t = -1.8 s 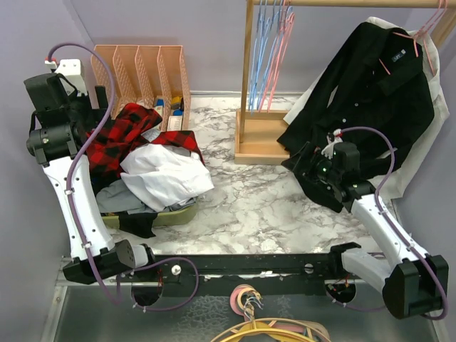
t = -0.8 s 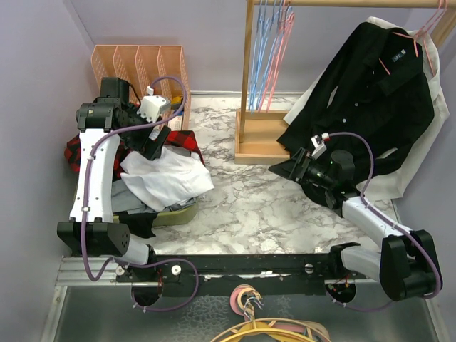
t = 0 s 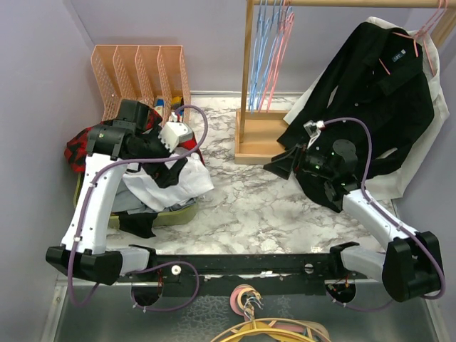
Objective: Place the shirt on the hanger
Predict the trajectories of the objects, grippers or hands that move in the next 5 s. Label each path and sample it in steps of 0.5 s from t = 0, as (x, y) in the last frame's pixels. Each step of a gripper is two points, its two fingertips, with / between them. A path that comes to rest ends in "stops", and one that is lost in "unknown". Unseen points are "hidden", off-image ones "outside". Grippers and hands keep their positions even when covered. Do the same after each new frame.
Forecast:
white shirt: (166, 177) (169, 176) (171, 167) (172, 164) (172, 162) (182, 137) (214, 104) (238, 144) (234, 189) (233, 195) (233, 194)
robot's left gripper: (163, 161)/(178, 183) (173, 168)/(173, 168) (158, 132)/(158, 133) (156, 132)/(157, 132) (150, 127)/(150, 128) (148, 126)/(149, 126) (145, 67)/(146, 68) (196, 56)/(197, 57) (201, 164)/(201, 164) (201, 132)/(210, 142) (179, 109)/(198, 130)
robot's right gripper: (265, 166)/(271, 159) (241, 180)/(246, 169) (208, 178)/(214, 152) (197, 180)/(203, 153) (197, 184)/(205, 160) (203, 155)/(204, 153) (278, 34)/(280, 32) (309, 34)/(312, 32) (255, 174)/(256, 173) (259, 163)/(260, 162) (265, 163)/(266, 163)

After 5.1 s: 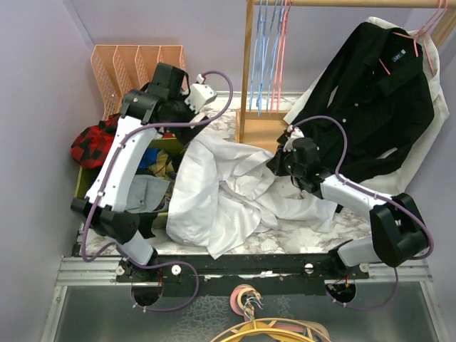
white shirt: (233, 193) (233, 193) (233, 194) (228, 184) stops
robot's left gripper: (173, 116)/(192, 138) (181, 139)/(196, 160) (195, 174)/(195, 174) (179, 121)/(179, 122) (163, 118)/(169, 128) (158, 93)/(174, 108) (207, 137)/(213, 164) (230, 167)/(240, 191) (236, 156)/(249, 171) (236, 152)/(240, 157) (240, 165)/(243, 172)
robot's right gripper: (268, 164)/(269, 163) (268, 163)/(269, 162) (267, 165)/(268, 165) (265, 165)/(266, 165) (260, 166)/(261, 166) (252, 171)/(253, 170) (253, 169)/(254, 169) (253, 167)/(254, 167) (252, 167)/(253, 168) (257, 165)/(258, 165) (261, 163)/(276, 162)

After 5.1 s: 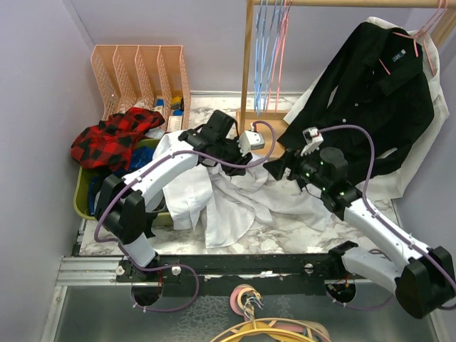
robot's left gripper: (242, 167)/(245, 174) (233, 161)/(238, 173) (229, 161)/(234, 173) (226, 165)/(231, 177) (222, 157)/(229, 170) (232, 161)/(239, 178) (236, 162)/(242, 176) (225, 163)/(230, 173) (221, 165)/(221, 165) (214, 148)/(214, 149) (219, 159)/(222, 163)
robot's right gripper: (264, 164)/(279, 160) (264, 169)/(281, 155) (260, 166)/(270, 154) (252, 159)/(260, 148) (251, 166)/(261, 150) (271, 151)/(297, 138) (288, 148)/(317, 139) (293, 148)/(322, 139) (290, 149)/(318, 139) (285, 151)/(312, 140) (283, 153)/(309, 141)

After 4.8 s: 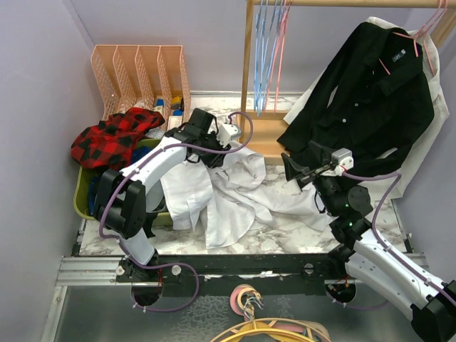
pink wire hanger: (281, 54) (281, 54) (281, 54) (281, 54) (282, 54) (285, 52) (295, 48) (309, 49) (320, 86) (328, 126) (325, 131)
robot's left gripper: (219, 161)/(222, 165) (218, 154)/(222, 158) (215, 155)/(219, 159) (215, 154)/(219, 159) (215, 154)/(219, 158) (215, 154)/(219, 159) (215, 156)/(219, 161) (212, 160)/(217, 169) (209, 155)/(215, 168) (234, 158)/(240, 170) (231, 153)/(237, 162)
robot's right gripper: (283, 152)/(309, 140) (280, 141)/(305, 131) (273, 94)/(295, 90) (273, 88)/(294, 86) (277, 88)/(299, 87) (280, 72)/(295, 72) (295, 68)/(297, 68) (309, 62)/(311, 62) (320, 101)/(322, 101) (329, 143)/(331, 143) (325, 147)/(327, 147)

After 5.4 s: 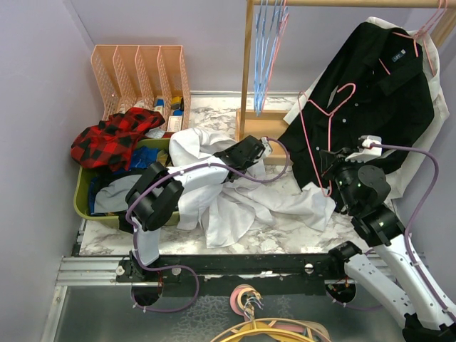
pink wire hanger: (322, 134) (322, 134) (317, 137) (304, 150) (299, 176) (303, 186) (298, 187) (290, 178) (282, 170) (272, 166) (263, 162)
robot's left gripper: (227, 153)/(233, 162) (222, 150)/(233, 170) (227, 160)/(227, 161) (238, 154)/(238, 154) (231, 157)/(232, 158) (235, 147)/(235, 148) (234, 149)/(234, 150) (232, 152)/(232, 152) (237, 148)/(238, 149) (236, 144)/(236, 145) (238, 151)/(239, 152)
robot's right gripper: (323, 150)/(325, 150) (323, 149)/(325, 150) (323, 150)/(324, 150) (305, 170)/(307, 170) (310, 193)/(311, 193) (314, 201)/(315, 201) (306, 204)/(307, 203) (297, 194)/(298, 194) (287, 182)/(288, 181) (272, 183)/(272, 183) (269, 175)/(270, 174)

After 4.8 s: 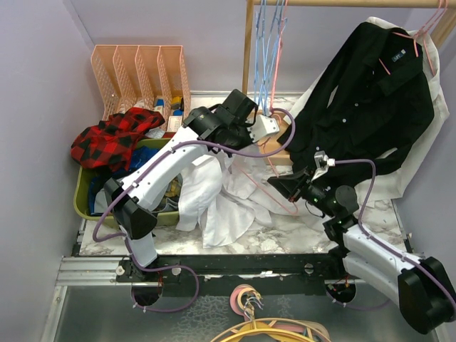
white shirt: (229, 185) (228, 186) (227, 186) (227, 187) (227, 188) (226, 189) (223, 192) (220, 191) (218, 190) (215, 190) (212, 190)
pink wire hanger: (264, 162) (261, 162) (257, 162) (255, 163) (253, 166) (252, 166) (251, 162) (248, 152) (246, 147) (241, 146) (238, 145)
robot's left gripper: (237, 147)/(238, 148) (241, 154)/(243, 164) (228, 142)/(233, 163) (235, 133)/(238, 153) (239, 136)/(240, 153) (238, 154)/(238, 155) (237, 154)/(236, 155) (228, 160)/(228, 161) (222, 146)/(222, 147) (216, 147)/(217, 148) (213, 150)/(213, 150)
robot's right gripper: (269, 179)/(269, 178) (266, 174)/(266, 173) (262, 172)/(262, 171) (259, 175)/(260, 174) (259, 176)/(260, 175) (259, 175)/(259, 174) (260, 175)/(264, 169) (272, 180)/(285, 164) (281, 195)/(294, 188) (256, 199)/(264, 194) (242, 188)/(251, 183)

